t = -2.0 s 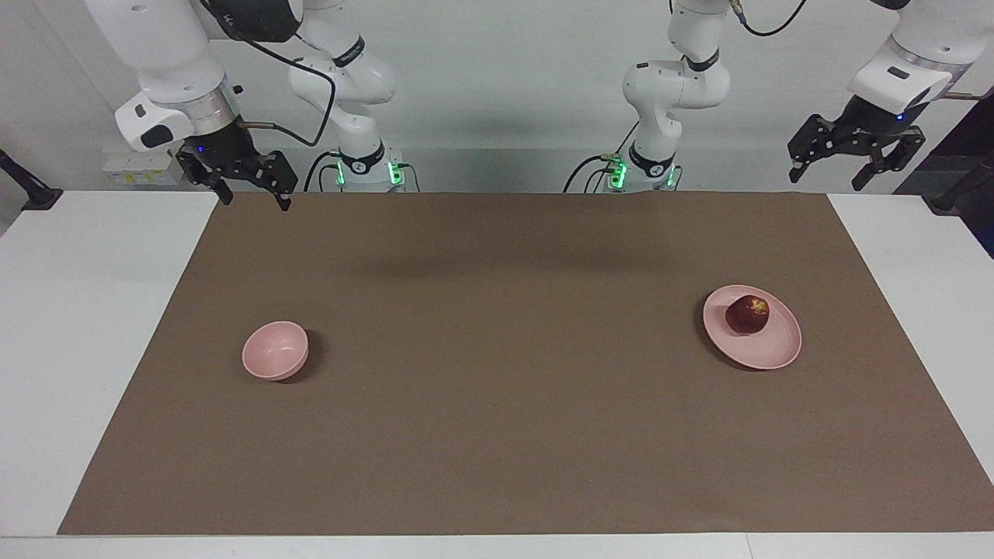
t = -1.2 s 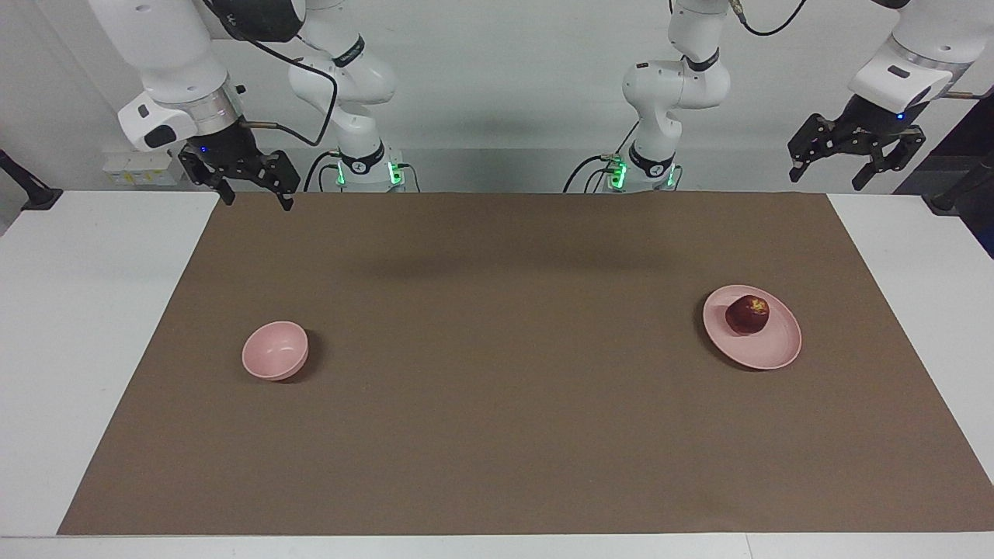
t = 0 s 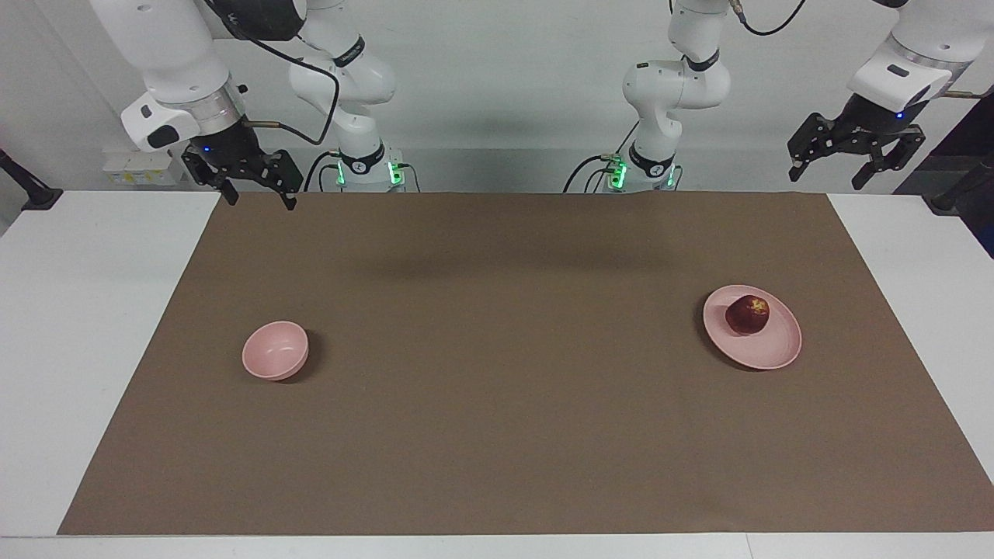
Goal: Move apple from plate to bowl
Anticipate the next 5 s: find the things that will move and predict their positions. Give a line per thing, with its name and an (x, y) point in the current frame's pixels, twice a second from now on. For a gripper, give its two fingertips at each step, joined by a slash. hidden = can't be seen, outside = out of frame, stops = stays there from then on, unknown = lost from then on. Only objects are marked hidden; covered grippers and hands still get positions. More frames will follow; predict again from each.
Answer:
red apple: (747, 314) (747, 314) (747, 314) (747, 314) (747, 314) (747, 314) (747, 314) (747, 314) (749, 315) (750, 319) (714, 304)
robot's left gripper: (796, 177)/(855, 184) (796, 177)/(855, 183) (796, 178)/(856, 185) (791, 201)/(849, 208) (777, 249)/(831, 257) (766, 274)/(816, 282) (739, 300)/(784, 307) (730, 309)/(772, 315) (734, 313)/(768, 318) (736, 316)/(771, 321) (701, 296)/(734, 305)
robot's right gripper: (237, 201)/(290, 205) (237, 200)/(291, 205) (242, 200)/(296, 204) (288, 200)/(331, 210) (369, 208)/(400, 228) (428, 226)/(448, 255) (476, 248)/(489, 281) (501, 257)/(511, 293) (515, 256)/(524, 292) stops

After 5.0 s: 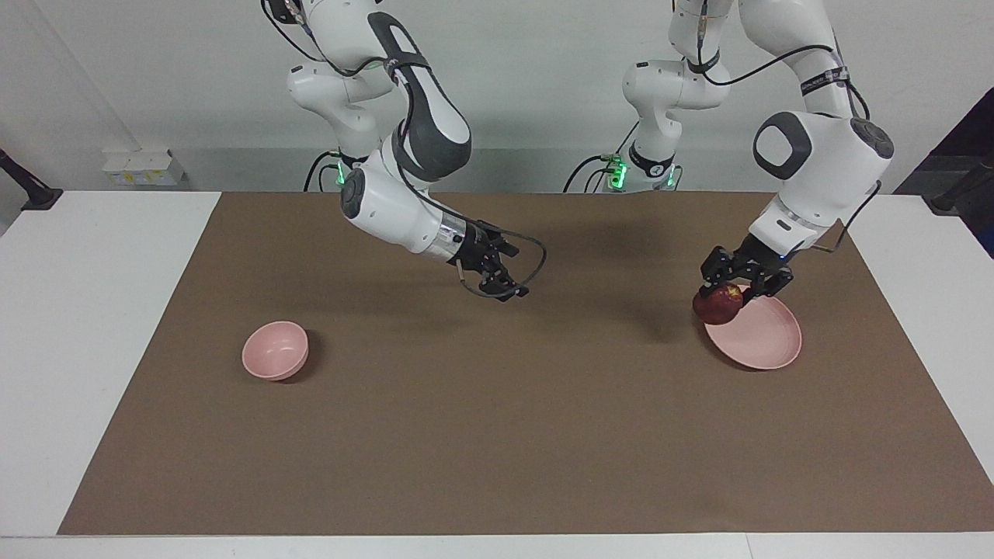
red apple: (718, 304) (641, 293) (586, 277) (560, 272) (548, 265) (546, 264) (548, 264) (540, 267) (499, 287) (451, 299) (390, 300)
robot's left gripper: (704, 296)/(737, 305) (630, 284)/(657, 295) (577, 267)/(599, 280) (554, 260)/(576, 273) (538, 252)/(560, 264) (539, 253)/(561, 264) (540, 253)/(562, 264) (542, 247)/(570, 262) (595, 262)/(633, 273) (664, 274)/(709, 284) (716, 244)/(770, 254)
robot's right gripper: (517, 255)/(526, 291) (519, 254)/(527, 291) (532, 251)/(538, 289) (538, 253)/(543, 290) (538, 253)/(543, 289) (542, 251)/(547, 285) (543, 252)/(548, 283) (541, 256)/(545, 286) (504, 278)/(509, 306) (450, 292)/(457, 319) (375, 293)/(388, 319)

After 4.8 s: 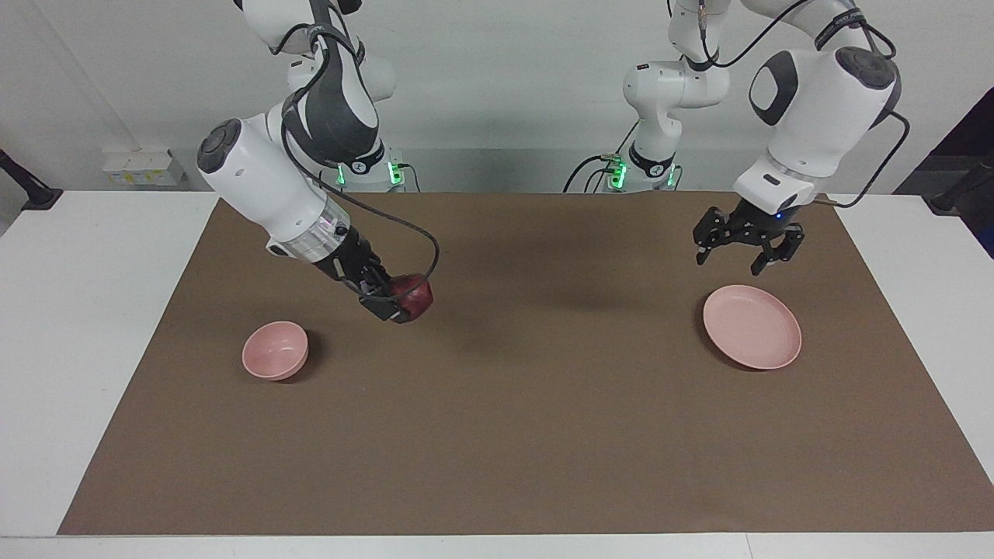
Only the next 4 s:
red apple: (408, 297) (352, 306) (292, 334) (265, 352) (273, 354) (274, 352) (281, 353) stops
robot's left gripper: (702, 262)/(752, 271) (750, 204)/(808, 212) (771, 186)/(831, 192) (780, 182)/(839, 188) (783, 178)/(841, 183) stops
robot's right gripper: (395, 291)/(405, 318) (333, 303)/(353, 323) (253, 329)/(286, 341) (253, 356)/(286, 366) (253, 351)/(285, 362) (255, 352)/(287, 363) (231, 327)/(276, 335) (222, 261)/(274, 266) (224, 199)/(278, 204)

